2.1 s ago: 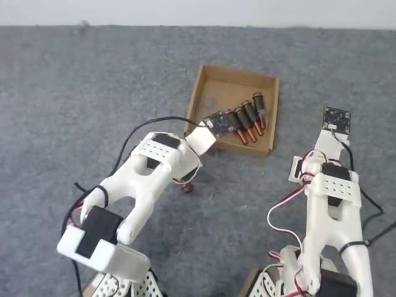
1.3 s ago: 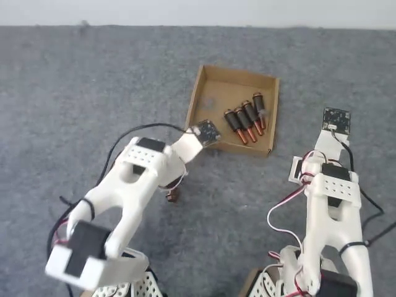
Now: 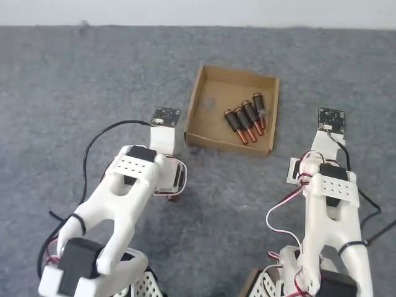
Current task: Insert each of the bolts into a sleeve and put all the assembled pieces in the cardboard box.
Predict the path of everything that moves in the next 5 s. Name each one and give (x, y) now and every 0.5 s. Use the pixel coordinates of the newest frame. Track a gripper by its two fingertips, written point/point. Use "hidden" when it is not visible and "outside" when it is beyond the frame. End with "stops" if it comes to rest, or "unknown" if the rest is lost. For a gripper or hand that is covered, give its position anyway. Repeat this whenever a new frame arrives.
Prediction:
copper bolt: (172, 181) (169, 179) (165, 178) hidden hidden hidden hidden hidden hidden hidden (145, 152)
left gripper: (163, 177)/(177, 179) (161, 174)/(175, 179) (153, 168)/(165, 171) (143, 161)/(154, 160) (136, 158)/(148, 157) (138, 153)/(150, 153) (142, 148)/(154, 150) (147, 142)/(159, 146) (153, 137)/(164, 142) (146, 136)/(156, 143) (135, 136)/(145, 144)

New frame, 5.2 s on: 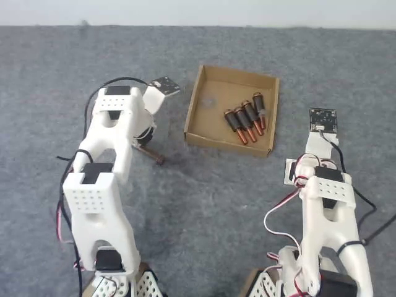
copper bolt: (145, 152) (141, 156) (141, 156) (141, 156) (141, 157) (142, 164) (141, 162) hidden (158, 156) (157, 155) (144, 153)
left gripper: (131, 136)/(140, 145) (114, 137)/(124, 146) (126, 142)/(135, 157) (138, 147)/(146, 162) (142, 150)/(147, 164) (145, 159)/(147, 175) (150, 158)/(153, 173) (154, 155)/(159, 164) (154, 145)/(165, 148) (152, 141)/(163, 143) (134, 141)/(145, 141)
right gripper: (301, 167)/(312, 168) (301, 167)/(312, 168) (301, 167)/(312, 168) (300, 169)/(311, 170) (300, 168)/(311, 169) (300, 168)/(311, 169) (300, 168)/(311, 169) (299, 168)/(310, 168) (298, 168)/(309, 168) (298, 168)/(309, 168) (291, 161)/(303, 162)

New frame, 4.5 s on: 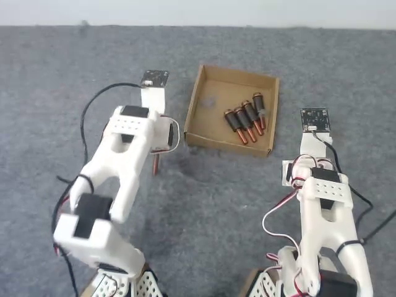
copper bolt: (157, 155) (144, 153) hidden hidden hidden hidden hidden hidden hidden (114, 119) (157, 122)
black sleeve: hidden hidden hidden (245, 92) (239, 94) (224, 116) (210, 138) (195, 160) (195, 160) (195, 163) (194, 164)
left gripper: (152, 141)/(163, 143) (134, 141)/(145, 141) (116, 142)/(127, 140) (116, 142)/(127, 140) (117, 144)/(127, 142) (117, 144)/(127, 142) (117, 144)/(127, 142) (117, 144)/(127, 142) (98, 123)/(109, 121) (108, 115)/(119, 112) (151, 120)/(164, 119)
right gripper: (298, 168)/(309, 168) (291, 161)/(303, 162) (260, 131)/(272, 128) (237, 90)/(253, 86) (231, 93)/(246, 88) (217, 115)/(231, 110) (203, 138)/(217, 131) (189, 160)/(202, 153) (189, 161)/(202, 154) (189, 163)/(202, 157) (188, 164)/(200, 158)

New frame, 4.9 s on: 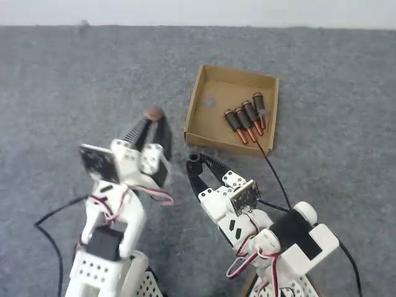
copper bolt: (155, 119) (167, 131) (177, 140) (177, 140) (177, 140) (177, 140) (180, 145) (185, 153) (193, 157) (197, 159) (201, 159)
black sleeve: (195, 163) (189, 168) (185, 173) (186, 173) (187, 173) (188, 171) (190, 166) (191, 163) (195, 162) (197, 162) (201, 160)
left gripper: (148, 118)/(161, 116) (161, 128)/(173, 129) (171, 137)/(183, 139) (171, 137)/(183, 139) (171, 137)/(183, 139) (171, 137)/(183, 139) (174, 141)/(186, 143) (179, 149)/(191, 151) (181, 152)/(204, 160) (169, 157)/(199, 168) (129, 156)/(144, 160)
right gripper: (189, 163)/(202, 157) (183, 169)/(196, 161) (179, 174)/(191, 166) (180, 173)/(193, 166) (181, 173)/(194, 165) (182, 171)/(194, 163) (183, 166)/(196, 159) (185, 164)/(198, 156) (189, 161)/(203, 153) (191, 160)/(205, 152) (195, 157)/(209, 150)

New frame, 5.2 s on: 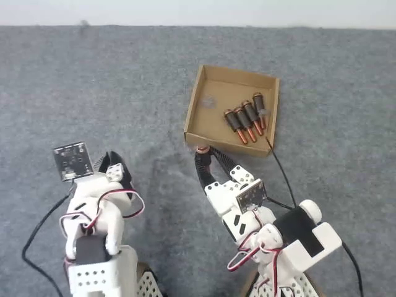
copper bolt: (204, 158) (216, 151) (228, 144) (236, 140) hidden hidden hidden (260, 129) stops
black sleeve: (204, 158) (216, 151) (228, 144) (236, 139) hidden hidden hidden (258, 123) stops
copper bolt with black sleeve: (235, 126) (235, 126) (235, 126) (235, 126) (235, 126) (235, 126) (234, 126) (231, 128) (229, 128) stops
copper bolt with black sleeve: (246, 124) (246, 124) (246, 124) (246, 124) (246, 124) (246, 124) (245, 124) (241, 126) (240, 126) stops
copper bolt with black sleeve: (252, 117) (252, 117) (252, 117) (252, 117) (252, 117) (252, 117) (252, 117) (248, 118) (246, 119) stops
left gripper: (108, 153)/(113, 152) (107, 163)/(113, 162) (107, 173)/(113, 172) (107, 179)/(113, 178) stops
right gripper: (197, 156)/(211, 148) (209, 149)/(223, 142) (221, 141)/(235, 135) (233, 132)/(247, 127) (246, 121)/(259, 117) (257, 112)/(270, 110) (260, 116)/(272, 115) (257, 121)/(272, 119) (263, 133)/(274, 131) (268, 145)/(276, 144) (276, 160)/(283, 159)

